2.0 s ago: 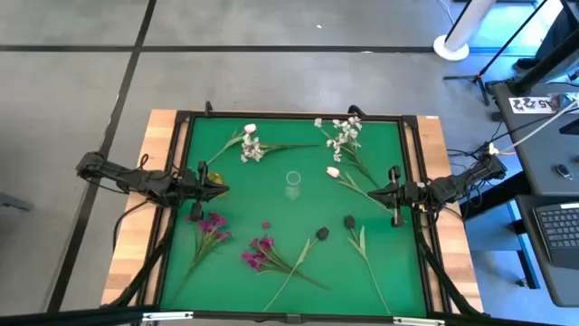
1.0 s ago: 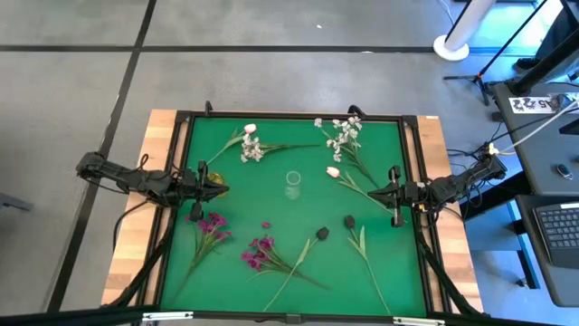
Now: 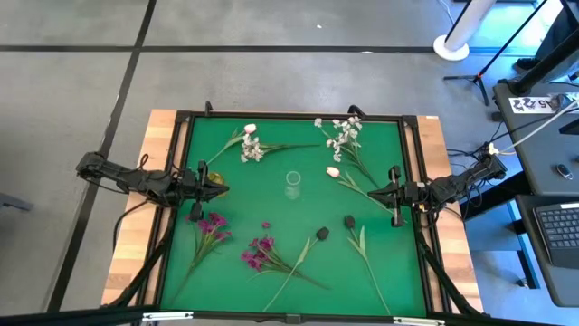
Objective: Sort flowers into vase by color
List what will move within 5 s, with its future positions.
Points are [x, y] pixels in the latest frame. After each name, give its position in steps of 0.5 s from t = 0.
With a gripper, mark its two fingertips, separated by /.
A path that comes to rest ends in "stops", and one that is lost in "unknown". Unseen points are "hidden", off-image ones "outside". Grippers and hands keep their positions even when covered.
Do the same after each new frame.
robot's left gripper: [229, 189]/[229, 189] [229, 189]/[229, 189] [229, 189]/[229, 189] [229, 189]/[229, 189] [229, 189]/[229, 189] [229, 189]/[229, 189] [226, 182]/[226, 182] [212, 149]/[212, 149] [230, 135]/[230, 135] [227, 114]/[227, 114] [224, 129]/[229, 135]

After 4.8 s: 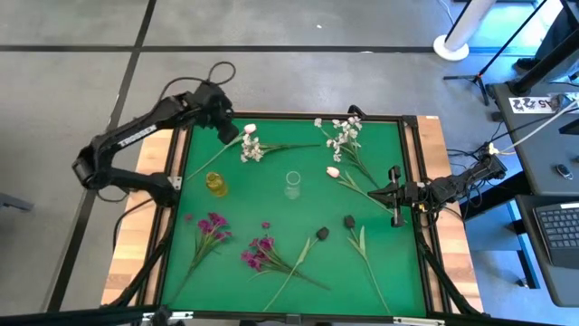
pink tulip: [225, 148] [225, 148] [225, 148] [224, 146] [222, 143] [222, 139] [213, 128] [201, 114] [191, 115] [194, 128] [201, 134]
robot's left gripper: [227, 119]/[230, 122] [224, 134]/[230, 141] [224, 140]/[230, 146] [222, 142]/[228, 148] [219, 142]/[223, 145] [222, 141]/[222, 141] [222, 111]/[223, 111] [204, 104]/[204, 104] [196, 128]/[196, 128] [195, 138]/[195, 138] [206, 139]/[206, 139]

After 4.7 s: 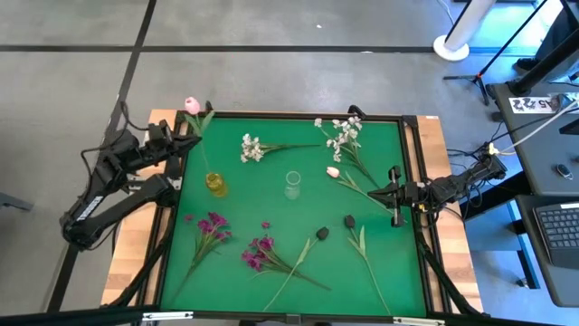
pink tulip: [197, 129] [204, 137] [213, 148] [220, 161] stops
robot's left gripper: [201, 139]/[201, 139] [206, 141]/[206, 141] [208, 148]/[208, 153] [177, 141]/[180, 152] [175, 169]/[178, 178] [180, 170]/[182, 181] [180, 158]/[183, 169] [148, 120]/[158, 123] [170, 105]/[172, 109] [181, 129]/[179, 136] [152, 95]/[156, 99]

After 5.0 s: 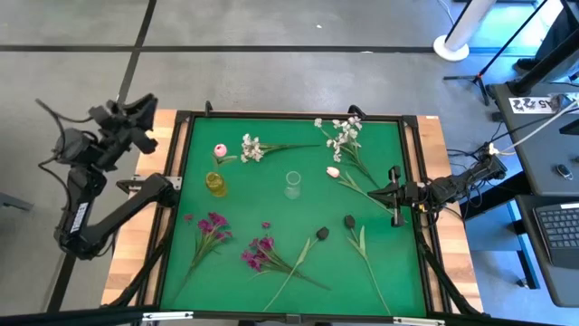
robot's left gripper: [152, 95]/[156, 99] [138, 87]/[140, 87] [185, 110]/[185, 110] [211, 157]/[211, 157] [215, 184]/[215, 184] [215, 220]/[215, 220] [192, 234]/[193, 236] [197, 242]/[204, 250] [192, 245]/[202, 255] [195, 248]/[206, 257] [200, 251]/[203, 254]

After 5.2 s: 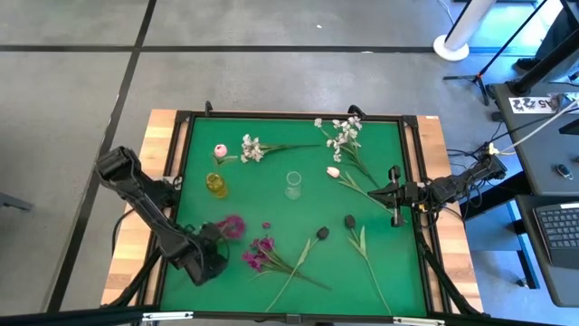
purple flower sprig: [215, 243] [230, 225] [238, 202] [284, 222] [299, 161] [303, 143] [294, 148] [291, 154] [286, 160] [282, 164] [282, 163]
robot's left gripper: [212, 249]/[213, 250] [230, 231]/[230, 232] [246, 206]/[247, 207] [288, 226]/[289, 226] [305, 168]/[306, 169] [305, 150]/[305, 151] [298, 158]/[299, 159] [296, 163]/[298, 168] [292, 160]/[299, 176] [285, 159]/[294, 174] [285, 159]/[294, 174]
robot's right gripper: [368, 195]/[368, 194] [368, 195]/[368, 194] [368, 195]/[368, 194] [368, 195]/[368, 194] [368, 195]/[368, 194] [368, 195]/[368, 194] [368, 195]/[368, 194] [368, 195]/[368, 194] [368, 195]/[368, 194] [368, 195]/[368, 194] [380, 175]/[380, 174]

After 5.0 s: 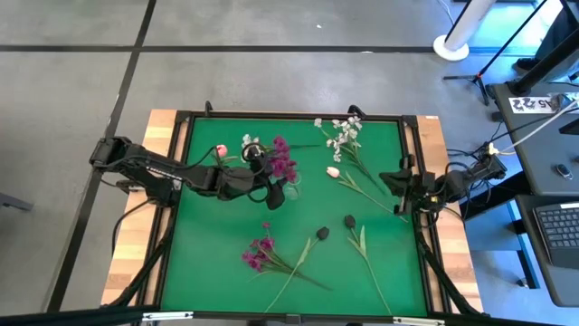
pink tulip: [220, 161] hidden hidden hidden hidden [204, 180] stops
robot's left gripper: [285, 159]/[294, 174] [277, 155]/[286, 170] [259, 156]/[267, 172] [240, 162]/[245, 181] [219, 159]/[221, 179] [187, 123]/[201, 140] [168, 107]/[179, 118] [174, 120]/[183, 128] [179, 120]/[183, 130] [204, 152]/[208, 172] [238, 210]/[239, 229]
robot's right gripper: [380, 175]/[380, 174] [377, 170]/[378, 165] [378, 161]/[383, 149] [339, 161]/[344, 150] [351, 153]/[356, 142] [351, 158]/[355, 147] [344, 154]/[349, 144] [340, 149]/[345, 140] [339, 151]/[344, 142] [339, 152]/[344, 143] [341, 158]/[346, 149]

